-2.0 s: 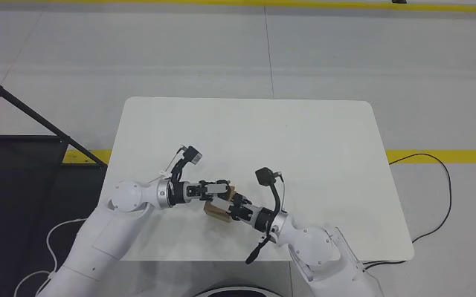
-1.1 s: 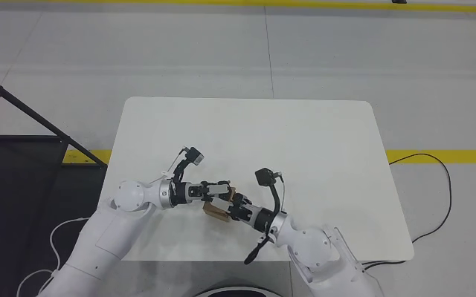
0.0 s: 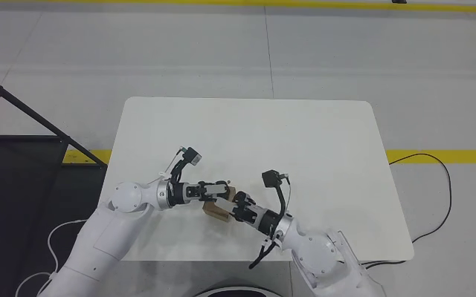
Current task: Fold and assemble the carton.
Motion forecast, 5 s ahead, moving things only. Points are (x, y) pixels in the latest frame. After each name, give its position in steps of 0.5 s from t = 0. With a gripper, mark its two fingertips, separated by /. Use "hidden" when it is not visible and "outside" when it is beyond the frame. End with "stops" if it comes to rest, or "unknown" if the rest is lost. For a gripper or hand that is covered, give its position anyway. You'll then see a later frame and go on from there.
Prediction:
robot's left gripper: (228, 189)/(223, 188) (228, 189)/(223, 188) (228, 189)/(223, 187) (218, 185)/(212, 183) (222, 188)/(216, 186) (224, 190)/(219, 190) (226, 191)/(222, 191) (226, 191)/(222, 191) (226, 192)/(223, 190) (225, 192)/(221, 190) (224, 191)/(219, 188)
robot's right gripper: (216, 201)/(236, 199) (209, 207)/(231, 204) (207, 210)/(230, 205) (205, 214)/(228, 206) (201, 219)/(226, 209) (201, 218)/(227, 208) (202, 219)/(227, 208) (201, 219)/(227, 209) (202, 219)/(227, 208) (216, 196)/(235, 195) (223, 185)/(236, 190)

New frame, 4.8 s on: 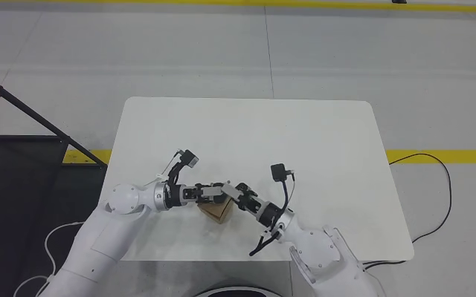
robot's right gripper: (222, 186)/(236, 190) (222, 184)/(234, 190) (217, 185)/(231, 192) (217, 185)/(232, 194) (227, 185)/(239, 193) (221, 185)/(234, 194) (220, 185)/(232, 194) (226, 184)/(236, 191) (217, 197)/(227, 202) (214, 199)/(226, 205) (214, 200)/(225, 206)

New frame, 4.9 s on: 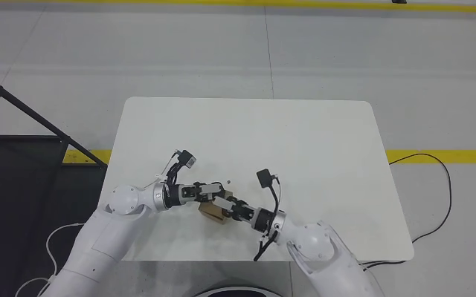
robot's left gripper: (223, 191)/(218, 187) (223, 191)/(218, 187) (217, 187)/(206, 183) (220, 188)/(208, 186) (221, 189)/(211, 186) (221, 189)/(212, 186) (220, 190)/(211, 187) (213, 192)/(203, 191) (213, 195)/(203, 196) stops
robot's right gripper: (214, 200)/(226, 205) (218, 196)/(227, 200) (224, 194)/(231, 200) (228, 195)/(232, 196) (218, 205)/(226, 204) (210, 211)/(220, 208) (202, 219)/(215, 213) (198, 226)/(212, 216) (195, 227)/(211, 217) stops

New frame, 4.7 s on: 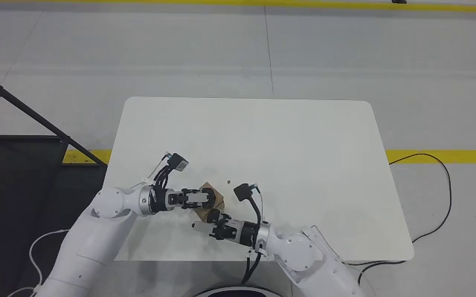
robot's left gripper: (214, 196)/(205, 197) (215, 195)/(205, 195) (214, 194)/(204, 194) (209, 193)/(198, 192) (208, 192)/(197, 191) (203, 189)/(191, 185) (204, 190)/(193, 186) (209, 193)/(200, 189) stops
robot's right gripper: (194, 226)/(210, 217) (193, 227)/(209, 217) (191, 226)/(208, 216) (191, 225)/(208, 215) (191, 224)/(207, 215) (191, 224)/(207, 215) (189, 223)/(206, 215) (190, 223)/(206, 215) (219, 201)/(227, 197) (212, 194)/(220, 195) (209, 188)/(219, 194)

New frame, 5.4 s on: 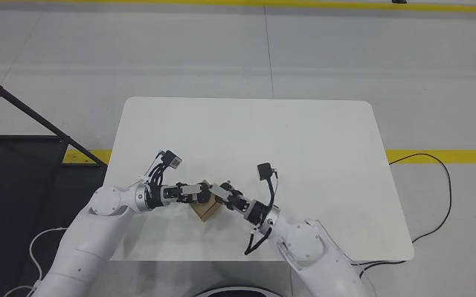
robot's right gripper: (212, 187)/(219, 190) (212, 186)/(222, 192) (215, 190)/(224, 198) (210, 189)/(219, 197) (215, 187)/(222, 194) (209, 187)/(217, 194) (207, 184)/(217, 194) (211, 182)/(217, 189) (205, 179)/(216, 187) stops

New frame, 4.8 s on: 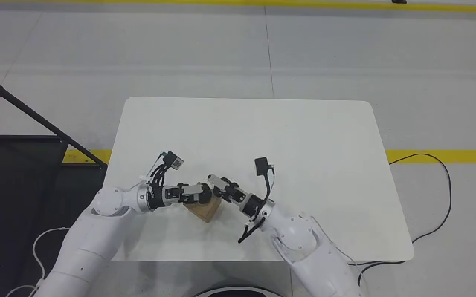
robot's left gripper: (210, 192)/(200, 187) (209, 192)/(199, 187) (206, 189)/(194, 186) (188, 180)/(171, 175) (190, 183)/(176, 175) (185, 178)/(166, 171) (188, 183)/(180, 175) (194, 185)/(187, 178) (191, 181)/(185, 176) (192, 181)/(186, 174) (194, 175)/(181, 162)
robot's right gripper: (210, 177)/(218, 185) (207, 178)/(216, 186) (218, 181)/(223, 185) (196, 194)/(206, 197) (186, 198)/(202, 204) (197, 183)/(208, 189) (202, 178)/(213, 187) (203, 177)/(214, 187) (209, 196)/(222, 185) (211, 202)/(226, 183) (213, 224)/(235, 191)

